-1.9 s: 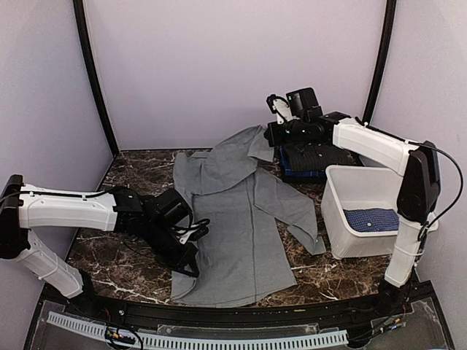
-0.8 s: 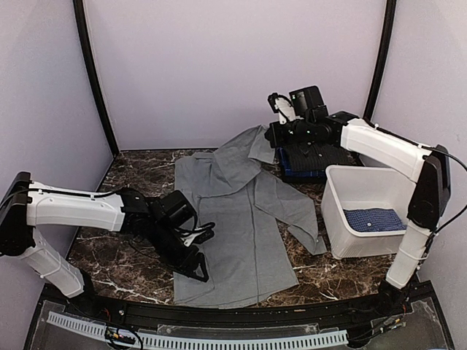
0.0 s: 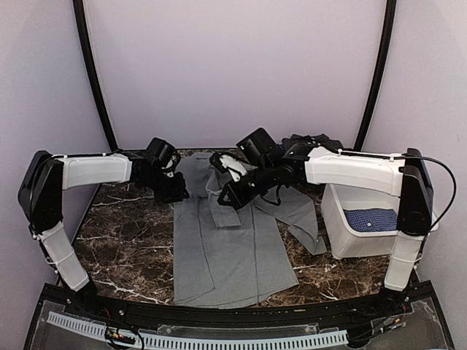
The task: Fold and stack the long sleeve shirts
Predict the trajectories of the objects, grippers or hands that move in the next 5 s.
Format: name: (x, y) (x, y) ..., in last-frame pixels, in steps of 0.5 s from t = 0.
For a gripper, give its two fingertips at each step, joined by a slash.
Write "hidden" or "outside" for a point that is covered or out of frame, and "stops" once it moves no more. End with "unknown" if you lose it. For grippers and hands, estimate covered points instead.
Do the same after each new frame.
robot's left gripper: (183, 199)/(189, 196) (187, 194)/(192, 192) (178, 190)/(183, 188) (172, 194)/(179, 192) (173, 206)/(180, 203) (179, 227)/(187, 224) (169, 252)/(177, 251) (170, 261)/(179, 259) (172, 263)/(179, 262) (178, 262)/(178, 262) (178, 268)/(178, 268)
robot's right gripper: (219, 202)/(219, 202) (212, 235)/(212, 235) (200, 236)/(200, 236) (191, 247)/(195, 245) (197, 242)/(206, 237) (212, 228)/(221, 225) (204, 250)/(214, 245) (201, 257)/(212, 251) (202, 260)/(213, 254) (203, 260)/(214, 254) (202, 249)/(212, 244)

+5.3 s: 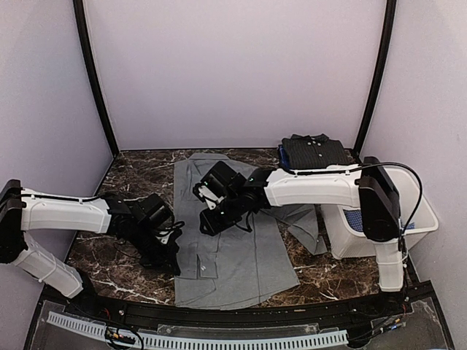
grey long sleeve shirt: (235, 232) (235, 232) (235, 232) (235, 232) (232, 231) (212, 227) (202, 228) (197, 230) (196, 231) (190, 232) (187, 233)
robot's left gripper: (179, 274)/(179, 274) (181, 277)/(181, 277) (176, 268)/(185, 267) (193, 223)/(200, 221) (192, 231)/(198, 229) (165, 223)/(171, 221) (150, 227)/(156, 225) (161, 206)/(166, 204) (172, 201)/(177, 200) (177, 195)/(182, 193) (177, 194)/(182, 192)
robot's right gripper: (202, 232)/(210, 228) (199, 237)/(205, 233) (205, 248)/(211, 245) (213, 220)/(222, 216) (240, 184)/(252, 182) (247, 187)/(260, 185) (263, 192)/(279, 190) (287, 215)/(311, 214) (297, 228)/(312, 227) (265, 195)/(265, 195) (234, 201)/(263, 194)

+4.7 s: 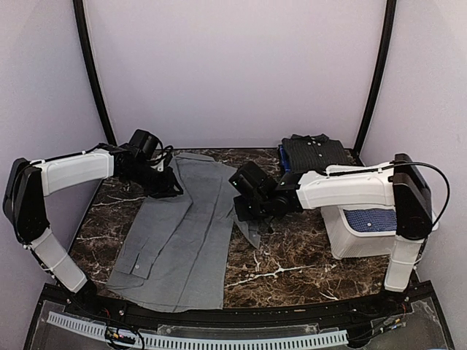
robot's left gripper: (177, 194)/(183, 193) (178, 192)/(183, 190) (184, 194)/(189, 192) (185, 194)/(191, 193) (185, 194)/(190, 192) (185, 194)/(190, 192) (186, 194)/(191, 192) (193, 191)/(201, 187) (202, 188)/(210, 183) (205, 193)/(209, 191) (194, 172)/(195, 171)
robot's right gripper: (242, 206)/(248, 204) (244, 184)/(275, 179) (274, 199)/(293, 199) (250, 227)/(266, 225) (246, 233)/(259, 231) (278, 229)/(278, 229) (295, 198)/(295, 198) (237, 173)/(237, 173) (208, 177)/(208, 177) (202, 177)/(202, 177) (225, 177)/(235, 179)

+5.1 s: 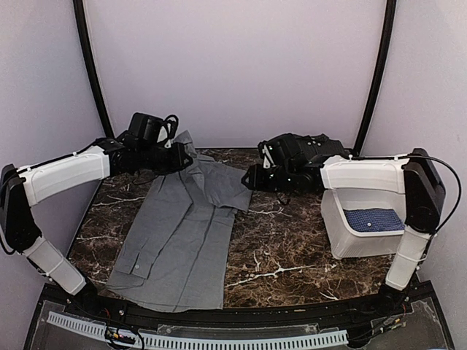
grey long sleeve shirt: (183, 228) (181, 224) (180, 223) (185, 223) (196, 221) (207, 219) (207, 218) (207, 217) (206, 215) stops
robot's left gripper: (190, 162)/(191, 161) (168, 144)/(169, 144) (161, 143)/(162, 143) (166, 145)/(166, 145) (184, 145)/(185, 144) (188, 136)/(189, 135) (188, 128)/(189, 127) (189, 127)/(190, 126) (184, 111)/(185, 110) (166, 108)/(167, 108) (168, 108)/(169, 108)
robot's right gripper: (241, 181)/(253, 183) (242, 203)/(253, 205) (225, 205)/(235, 206) (233, 209)/(233, 209) (254, 193)/(255, 193) (255, 207)/(265, 207) (266, 270)/(274, 269) (264, 279)/(271, 278) (261, 266)/(261, 266) (259, 270)/(264, 270) (268, 276)/(276, 276)

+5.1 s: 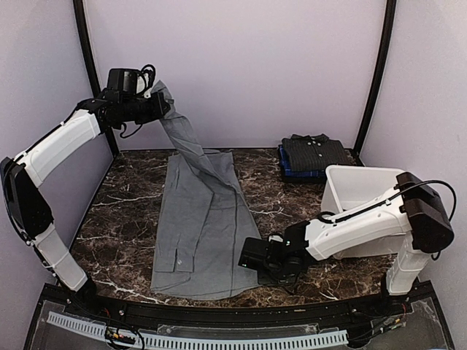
grey long sleeve shirt: (204, 213) (203, 213) (196, 212) (191, 213) stops
robot's left gripper: (168, 108)/(169, 108) (165, 108)/(166, 108) (149, 104)/(150, 104) (140, 115)/(141, 114) (137, 114)/(138, 114) (134, 114)/(134, 113) (132, 113)/(133, 113) (132, 112)/(132, 112) (134, 124)/(135, 124) (140, 124)/(140, 124) (144, 125)/(144, 124)
robot's right gripper: (268, 276)/(275, 276) (267, 272)/(267, 272) (229, 258)/(229, 258) (210, 272)/(210, 272) (205, 272)/(205, 272) (201, 273)/(201, 273) (197, 271)/(197, 271) (196, 275)/(196, 275) (190, 246)/(203, 245) (211, 171)/(215, 173) (212, 167)/(212, 167)

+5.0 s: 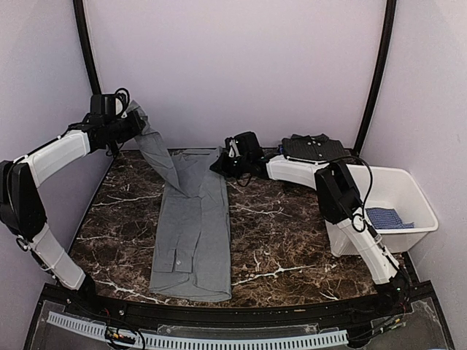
grey long sleeve shirt: (189, 216) (190, 216) (190, 215) (191, 220) (192, 226) stops
white plastic basket: (378, 210) (374, 201) stops
blue checked shirt: (375, 219) (370, 210) stops
robot's left gripper: (143, 125)/(144, 124) (150, 127)/(151, 126) (154, 125)/(154, 125) (175, 135)/(176, 135) (196, 198)/(197, 198) (199, 227)/(208, 231) (185, 215)/(198, 216) (176, 204)/(188, 200) (176, 199)/(187, 195) (180, 199)/(191, 195) (183, 197)/(192, 194)
robot's right gripper: (212, 168)/(213, 169) (218, 164)/(219, 165) (224, 170)/(227, 171) (227, 139)/(231, 139) (234, 158)/(240, 158) (230, 175)/(236, 174) (230, 220)/(238, 218) (230, 245)/(237, 243) (232, 250)/(232, 250) (218, 256)/(218, 256) (219, 258)/(226, 258)

